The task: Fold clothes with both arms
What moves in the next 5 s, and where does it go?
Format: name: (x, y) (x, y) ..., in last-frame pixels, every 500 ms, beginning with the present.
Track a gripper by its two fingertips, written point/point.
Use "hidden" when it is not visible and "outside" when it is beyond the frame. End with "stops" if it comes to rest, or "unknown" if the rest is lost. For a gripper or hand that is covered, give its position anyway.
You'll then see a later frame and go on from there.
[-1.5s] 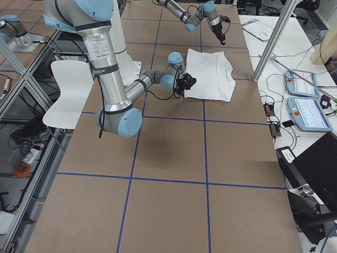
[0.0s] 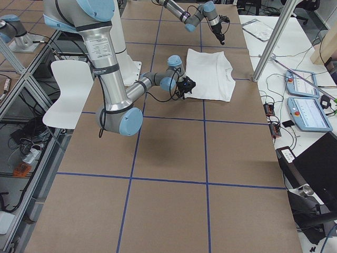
white shirt: (209, 75) (201, 77) (194, 80) (186, 82) (176, 84) (166, 86) (164, 87) (164, 87) (169, 85) (175, 83) (185, 79)
robot's left gripper: (222, 44)/(224, 45) (223, 44)/(224, 45) (223, 43)/(224, 44) (214, 42)/(216, 42) (198, 46)/(200, 46) (180, 53)/(184, 54) (171, 55)/(175, 57) (170, 57)/(173, 60) (174, 59)/(174, 59) (191, 55)/(191, 55) (214, 55)/(214, 55)
robot's right gripper: (191, 94)/(184, 99) (187, 96)/(186, 96) (179, 91)/(179, 91) (149, 86)/(149, 86) (126, 88)/(126, 88) (130, 87)/(125, 89) (151, 79)/(141, 84) (160, 79)/(150, 85) (161, 80)/(151, 85) stops

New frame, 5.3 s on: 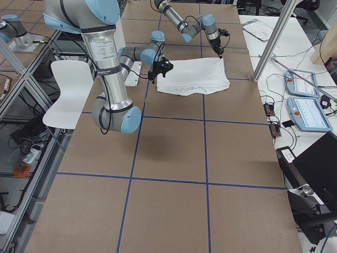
robot's left gripper: (222, 58)/(222, 59) (226, 60)/(226, 60) (227, 53)/(229, 55) (221, 46)/(223, 48) (220, 45)/(223, 47) (221, 44)/(223, 46) (218, 42)/(221, 43) stops
robot's right gripper: (164, 78)/(154, 83) (168, 77)/(159, 82) (174, 75)/(168, 83) (172, 78)/(171, 86) (171, 82)/(171, 89) (168, 88)/(170, 95) (169, 82)/(164, 90) (169, 76)/(159, 83) (167, 80)/(157, 85) (168, 82)/(158, 87) (166, 84)/(159, 87)

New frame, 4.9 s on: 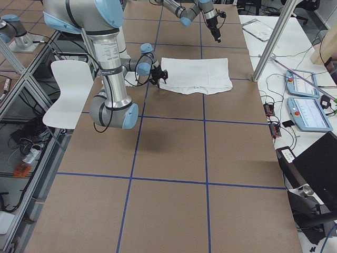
white shirt: (196, 76) (196, 76) (196, 76) (196, 76) (196, 76) (196, 76) (196, 76) (193, 76) (186, 76) (185, 76) (187, 77)
robot's left gripper: (217, 41)/(220, 43) (217, 41)/(220, 43) (206, 45)/(209, 46) (179, 53)/(183, 53) (165, 57)/(169, 58) (163, 59)/(167, 60) (162, 60)/(164, 61) (163, 60)/(163, 60) (159, 54)/(159, 54) (154, 47)/(154, 47) (170, 48)/(170, 48)
robot's right gripper: (166, 84)/(159, 87) (163, 85)/(162, 86) (163, 84)/(162, 84) (163, 83)/(162, 83) (163, 83)/(162, 83) (163, 83)/(162, 83) (163, 82)/(162, 82) (163, 81)/(162, 82) (154, 77)/(153, 78) (153, 73)/(152, 74) (169, 71)/(168, 72)

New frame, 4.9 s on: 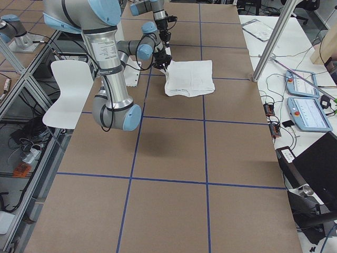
white shirt: (187, 76) (190, 77) (194, 78) (196, 78) (200, 78) (204, 78) stops
robot's left gripper: (167, 48)/(167, 48) (183, 49)/(184, 49) (196, 53)/(196, 53) (204, 54)/(204, 54) (209, 55)/(209, 55) (213, 56)/(213, 56) (220, 53)/(222, 54) (221, 50)/(223, 51) (216, 48)/(218, 48) (209, 57)/(209, 57) (207, 71)/(207, 71)
robot's right gripper: (166, 71)/(165, 72) (182, 75)/(181, 76) (195, 79)/(194, 80) (204, 80)/(203, 80) (209, 80)/(208, 80) (214, 81)/(213, 81) (224, 82)/(217, 86) (229, 83)/(219, 90) (226, 85)/(218, 94) (226, 88)/(218, 97) (226, 92)/(218, 102)

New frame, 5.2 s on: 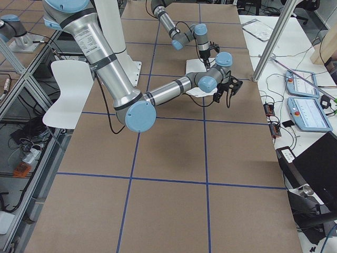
robot's left gripper: (209, 73)/(209, 73) (215, 74)/(215, 74) (227, 65)/(227, 65) (230, 51)/(230, 51) (222, 31)/(222, 31) (209, 18)/(208, 20) (203, 1)/(199, 7) outside stops
robot's right gripper: (226, 92)/(218, 102) (226, 93)/(218, 103) (225, 95)/(217, 105) (229, 98)/(222, 109) (227, 115)/(224, 129) (220, 135)/(220, 150) (207, 145)/(208, 161) (201, 141)/(202, 158) (196, 144)/(197, 161) stops

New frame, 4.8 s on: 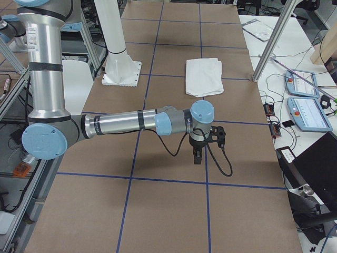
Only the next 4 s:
robot's right gripper: (196, 145)/(196, 162) (196, 145)/(196, 162) (196, 147)/(196, 164) (194, 149)/(194, 166) (193, 152)/(192, 170) (191, 153)/(190, 171) (192, 151)/(191, 169) (193, 149)/(192, 166) (193, 148)/(193, 165)

